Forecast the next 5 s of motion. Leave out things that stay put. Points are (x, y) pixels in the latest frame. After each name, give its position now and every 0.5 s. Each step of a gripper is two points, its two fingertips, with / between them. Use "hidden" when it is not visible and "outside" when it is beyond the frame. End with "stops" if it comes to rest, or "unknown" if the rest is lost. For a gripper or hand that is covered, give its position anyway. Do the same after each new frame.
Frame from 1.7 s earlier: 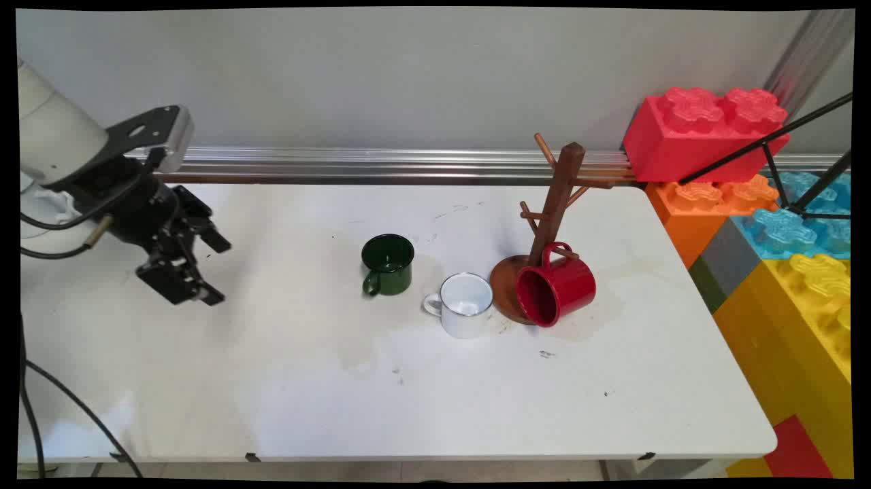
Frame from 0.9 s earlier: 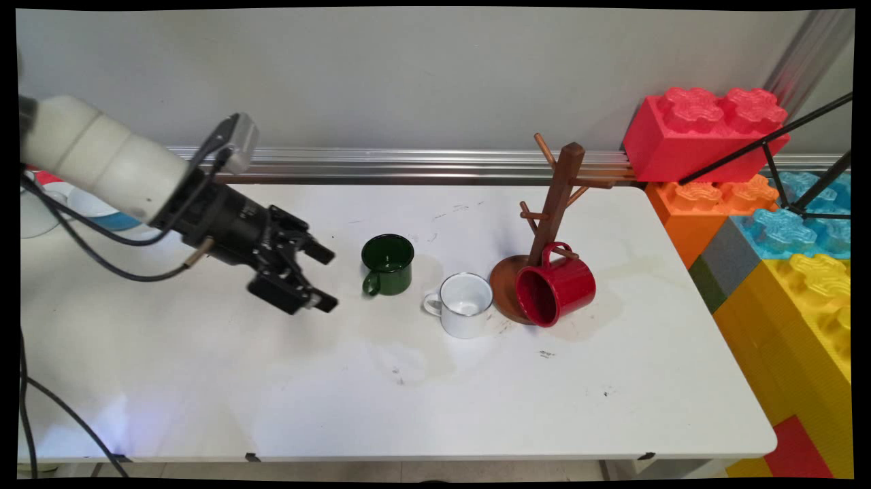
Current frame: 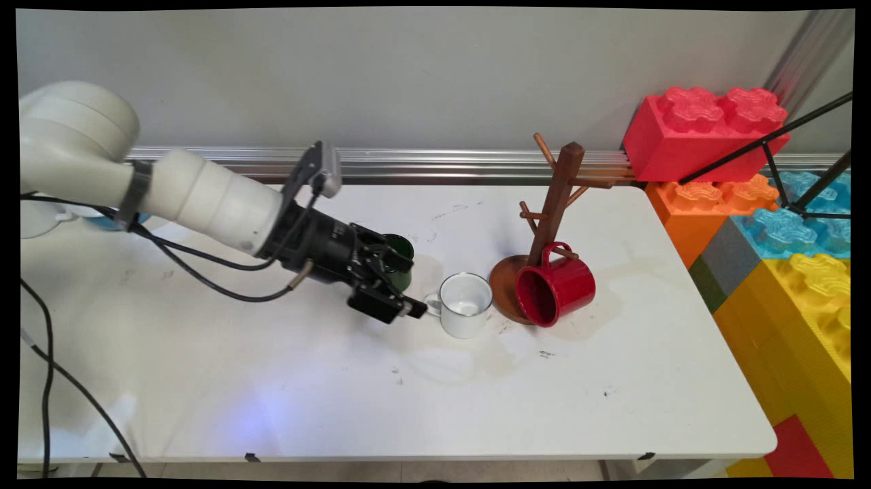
black robot gripper: (423, 311)/(408, 266) (461, 317)/(441, 275) (498, 323)/(475, 283) (527, 326)/(499, 289) (550, 326)/(521, 293) (569, 323)/(537, 292) (581, 321)/(547, 289) (585, 315)/(557, 291) (568, 306)/(561, 299) (573, 304)/(566, 298) (582, 306)/(576, 301)

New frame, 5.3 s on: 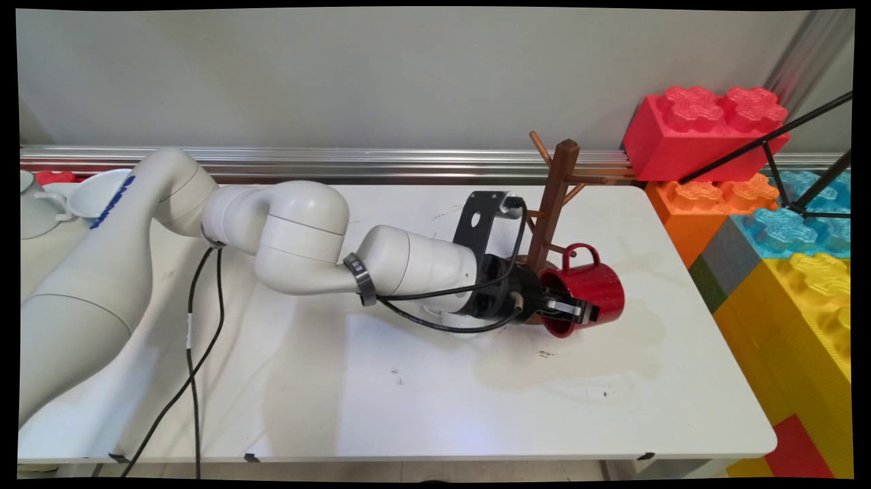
red mug: (581, 295) (602, 309) (593, 317) (569, 324) (533, 327) (488, 326) (431, 327) (384, 329) (366, 334) (367, 341) (369, 348)
black robot gripper: (596, 314)/(589, 308) (617, 330)/(610, 324) (608, 341)/(602, 335) (582, 350)/(577, 343) (544, 355)/(539, 348) (497, 356)/(494, 348) (434, 358)/(432, 350) (388, 363)/(388, 355) (375, 369)/(375, 361) (384, 377)/(383, 369) (393, 385)/(391, 377)

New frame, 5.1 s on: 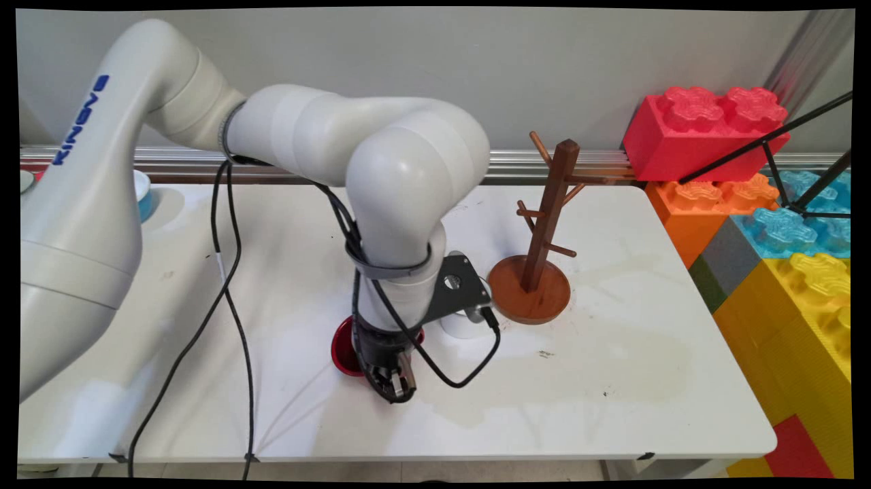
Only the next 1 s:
black robot gripper: (395, 386)/(392, 378) (404, 397)/(392, 370) (412, 407)/(392, 363)

